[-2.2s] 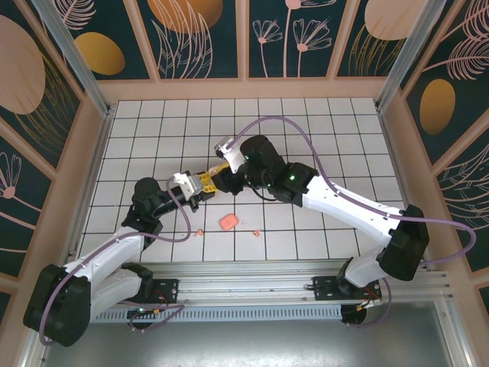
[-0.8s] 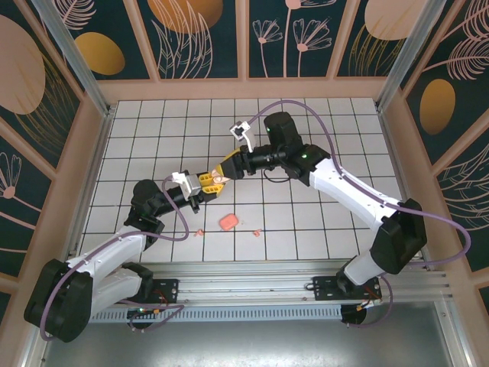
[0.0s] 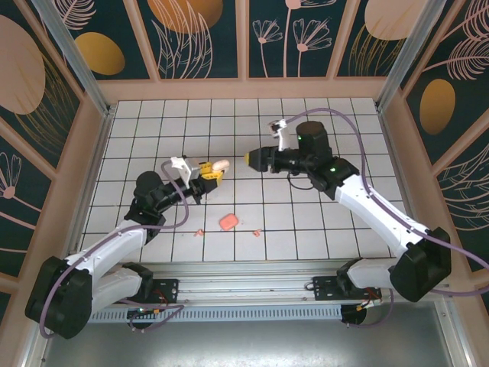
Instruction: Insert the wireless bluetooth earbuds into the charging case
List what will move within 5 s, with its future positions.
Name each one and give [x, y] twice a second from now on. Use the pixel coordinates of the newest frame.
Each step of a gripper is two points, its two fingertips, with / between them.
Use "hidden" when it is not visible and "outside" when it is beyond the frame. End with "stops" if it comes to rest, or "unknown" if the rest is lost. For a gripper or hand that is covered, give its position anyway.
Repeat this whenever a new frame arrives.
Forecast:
beige earbud charging case: [220, 166] [230, 161] [268, 164] [273, 167] [273, 171] [273, 171] hidden hidden [273, 171] stops
robot's left gripper: [218, 168]/[221, 172] [228, 164]/[231, 164] [264, 168]/[267, 166] [276, 169]/[279, 167] [272, 173]/[279, 170] [259, 166]/[271, 162] [208, 177]/[220, 172] [178, 194]/[188, 186] [174, 196]/[183, 187] stops
robot's right gripper: [245, 158]/[255, 156] [286, 154]/[298, 160] [296, 158]/[308, 165] [299, 160]/[310, 167] [300, 161]/[311, 168] [299, 162]/[310, 169] [269, 180]/[282, 182] [235, 207]/[250, 201] [224, 223]/[239, 213] stops

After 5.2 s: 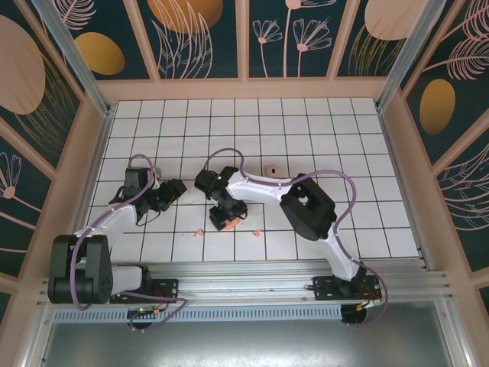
pink earbud charging case: [231, 222] [233, 207] [235, 164] [218, 157] [204, 154] [196, 156] [188, 158] [187, 160] [193, 159] [202, 160] [211, 164]
robot's left gripper: [176, 197]/[185, 188] [173, 185]/[181, 179] [164, 164]/[174, 168] [177, 165]/[187, 176] [183, 163]/[194, 174] [182, 157]/[191, 166] [184, 157]/[191, 164] [186, 158]/[190, 162] [192, 160]/[194, 163] [200, 159]/[201, 163] [216, 164]/[217, 170]
robot's right gripper: [223, 226]/[237, 216] [224, 208]/[238, 205] [229, 161]/[240, 166] [216, 140]/[224, 147] [196, 148]/[204, 154] [187, 155]/[197, 159] [184, 157]/[194, 161] [183, 156]/[195, 158] [218, 149]/[231, 139] [228, 171]/[234, 152] [228, 174]/[228, 153]

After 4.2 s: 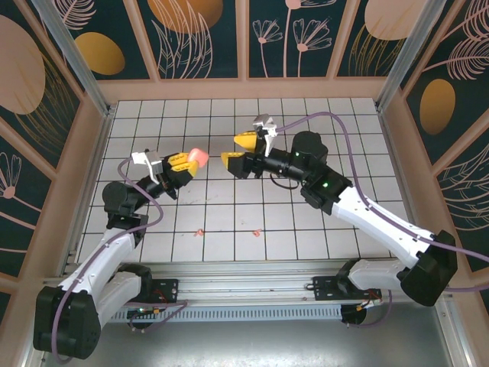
pink earbud charging case: [197, 158] [206, 162] [214, 165] [222, 168] [226, 174] [227, 178] [226, 179] [226, 180] [226, 179] stops
robot's left gripper: [193, 157]/[196, 161] [209, 161]/[211, 166] [217, 164]/[218, 170] [218, 161]/[220, 174] [221, 166]/[223, 182] [224, 170]/[225, 185] [225, 174]/[226, 186] stops
robot's right gripper: [223, 155]/[235, 140] [231, 172]/[234, 152] [226, 176]/[225, 159] [228, 173]/[228, 167] [239, 177]/[240, 171] [234, 184]/[234, 179] [233, 182]/[233, 177] [233, 183]/[233, 177] [233, 182]/[233, 177] [235, 181]/[236, 168] [239, 171]/[241, 158]

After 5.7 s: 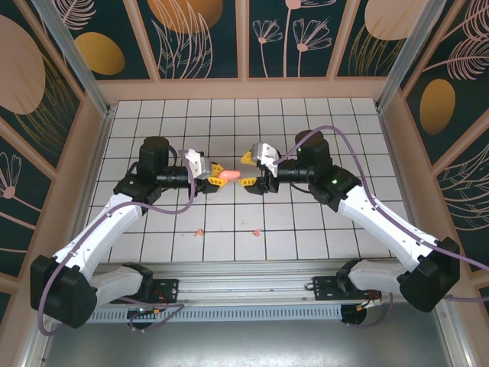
pink earbud charging case: [229, 175] [229, 175] [229, 174] [228, 171] [229, 171] [229, 171] [224, 169] [218, 170] [216, 169] stops
robot's left gripper: [226, 174]/[227, 181] [226, 174]/[227, 180] [226, 174]/[227, 180] [225, 171]/[226, 177] [226, 172]/[227, 178] [227, 176]/[228, 180] [222, 175]/[224, 178] [217, 173]/[219, 175] [213, 174]/[216, 176] stops
robot's right gripper: [239, 181]/[242, 162] [236, 183]/[238, 165] [231, 179]/[234, 163] [233, 170]/[236, 155] [236, 163]/[240, 148] [238, 161]/[242, 147] [244, 163]/[250, 151] [260, 201]/[268, 195] [263, 229]/[261, 217] [264, 240]/[258, 231] [260, 238]/[254, 230]

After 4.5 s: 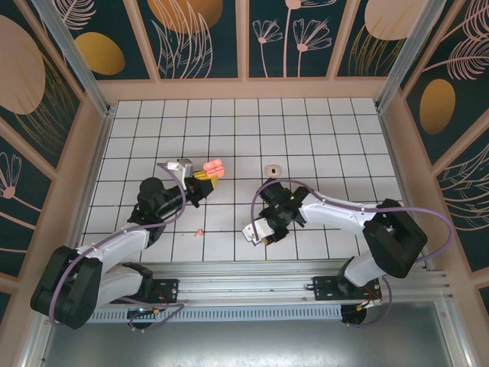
pink earbud: hidden hidden hidden hidden hidden [248, 201] [246, 174] [235, 161] [228, 157] stops
robot's left gripper: [213, 175]/[216, 177] [213, 176]/[216, 178] [213, 177]/[216, 179] [213, 178]/[215, 180] [213, 178]/[215, 180] [211, 180]/[213, 183] [213, 176]/[215, 179] [220, 172]/[222, 176] [221, 169]/[223, 173] stops
robot's right gripper: [264, 240]/[258, 231] [260, 238]/[254, 230] [259, 238]/[254, 230] [258, 235]/[254, 230] [256, 233]/[253, 228] [249, 205]/[249, 200] [247, 177]/[249, 173] [236, 159]/[238, 155] [229, 159]/[230, 155] [228, 160]/[230, 156] [226, 163]/[229, 156]

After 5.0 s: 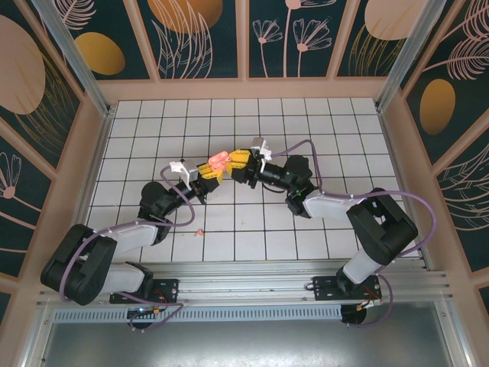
pink earbud charging case: [219, 162] [219, 161] [219, 160] [219, 160] [219, 159] [213, 152] [190, 145] [175, 146] [166, 150] stops
pink earbud: [226, 159] [225, 159] [225, 159] [225, 159] [225, 158] [218, 151] [194, 142] [179, 143] [169, 146] stops
robot's left gripper: [219, 167]/[222, 170] [219, 166]/[222, 169] [219, 165]/[222, 169] [219, 164]/[222, 167] [220, 164]/[222, 168] [215, 158]/[218, 161] [190, 149]/[193, 150] [174, 151]/[176, 150] [166, 155]/[169, 154] stops
robot's right gripper: [226, 163]/[229, 156] [230, 161]/[235, 150] [232, 156]/[235, 153] [231, 156]/[234, 153] [226, 157]/[230, 153] [228, 156]/[233, 152] [209, 170]/[217, 167] [202, 200]/[211, 199] [188, 230]/[197, 229] [196, 232]/[207, 231] [197, 232]/[207, 231]

